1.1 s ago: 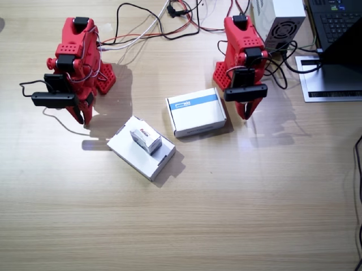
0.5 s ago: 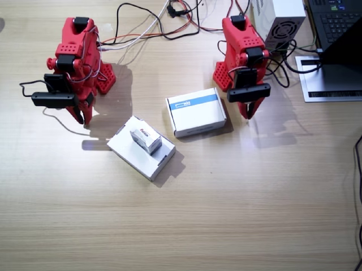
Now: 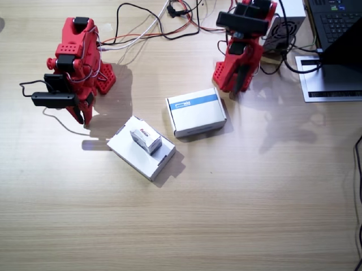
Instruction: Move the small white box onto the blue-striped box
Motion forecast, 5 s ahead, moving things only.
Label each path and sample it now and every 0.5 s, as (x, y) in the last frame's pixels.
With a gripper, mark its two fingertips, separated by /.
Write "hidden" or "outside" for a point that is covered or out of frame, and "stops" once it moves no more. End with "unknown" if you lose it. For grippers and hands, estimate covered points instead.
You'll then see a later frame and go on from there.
small white box: (146, 139) (146, 139) (146, 139) (146, 139) (145, 138) (161, 128) (182, 116) (200, 108) (205, 112) stops
robot's left gripper: (234, 98)/(224, 96) (197, 99)/(176, 106) (168, 126)/(144, 138) (165, 139)/(142, 153) (159, 136)/(135, 148) (155, 135)/(145, 139) (173, 114)/(161, 119) (212, 106)/(200, 113) (215, 103)/(193, 114) (277, 121)/(276, 121) (255, 123)/(255, 123)

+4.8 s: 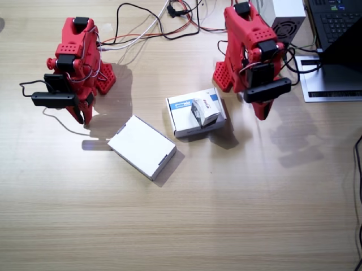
robot's left gripper: (264, 121)/(264, 121) (246, 122)/(246, 122) stops

